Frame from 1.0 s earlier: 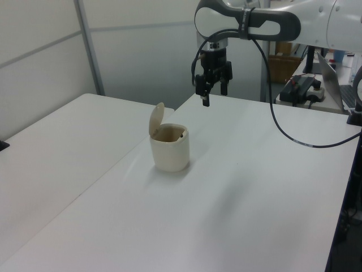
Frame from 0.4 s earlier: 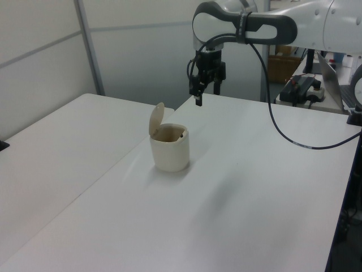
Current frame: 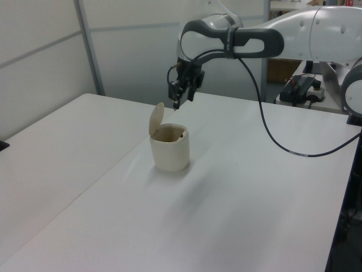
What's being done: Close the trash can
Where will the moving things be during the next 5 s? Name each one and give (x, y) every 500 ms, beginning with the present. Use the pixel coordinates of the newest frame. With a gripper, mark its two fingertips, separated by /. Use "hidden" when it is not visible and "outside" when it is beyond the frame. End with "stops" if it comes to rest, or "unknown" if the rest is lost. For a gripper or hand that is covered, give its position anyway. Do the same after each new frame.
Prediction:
gripper: (190, 100)/(177, 108) (166, 96)/(160, 99) (152, 97)/(152, 97) (151, 108)/(151, 108) (156, 114)/(156, 114) (167, 127)/(167, 127) (172, 132)/(172, 133) (178, 133)/(177, 133) (178, 134)/(178, 134) (173, 120)/(173, 120) (207, 98)/(197, 103)

